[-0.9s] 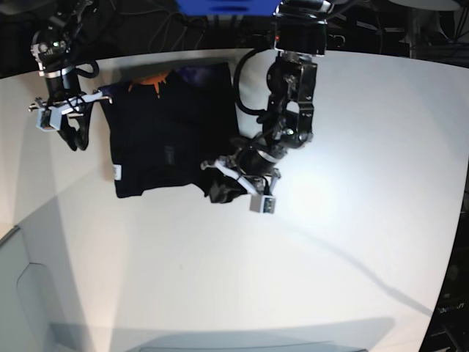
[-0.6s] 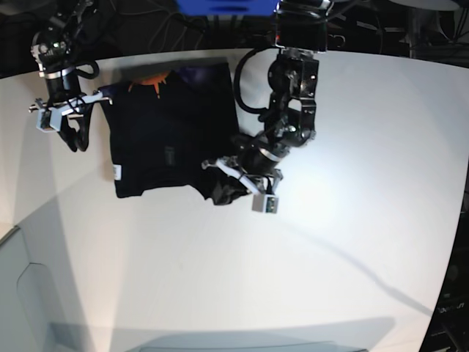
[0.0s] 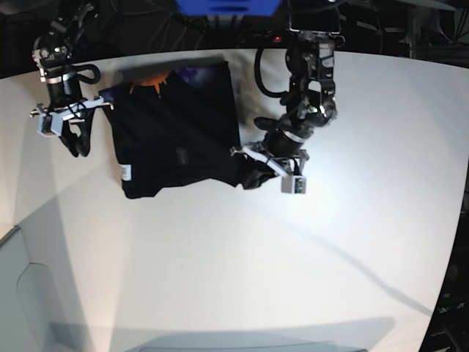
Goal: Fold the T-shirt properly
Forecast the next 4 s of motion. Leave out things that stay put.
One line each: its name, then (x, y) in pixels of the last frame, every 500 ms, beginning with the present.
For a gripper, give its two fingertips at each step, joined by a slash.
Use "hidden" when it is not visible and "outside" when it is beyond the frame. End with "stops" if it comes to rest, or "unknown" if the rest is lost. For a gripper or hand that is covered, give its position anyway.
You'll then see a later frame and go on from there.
robot's left gripper: (247, 187)/(246, 187) (251, 193)/(233, 192) (358, 175)/(328, 185) (396, 139)/(368, 153) (398, 143)/(369, 156) (392, 119)/(391, 120) (386, 36)/(386, 36) outside (306, 13)/(306, 13)
robot's right gripper: (88, 155)/(80, 155) (102, 144)/(94, 145) (158, 142)/(143, 146) (221, 111)/(208, 117) (210, 119)/(197, 126) (82, 149)/(76, 149) (80, 50)/(79, 50) (140, 19)/(139, 18) (162, 1)/(161, 1)

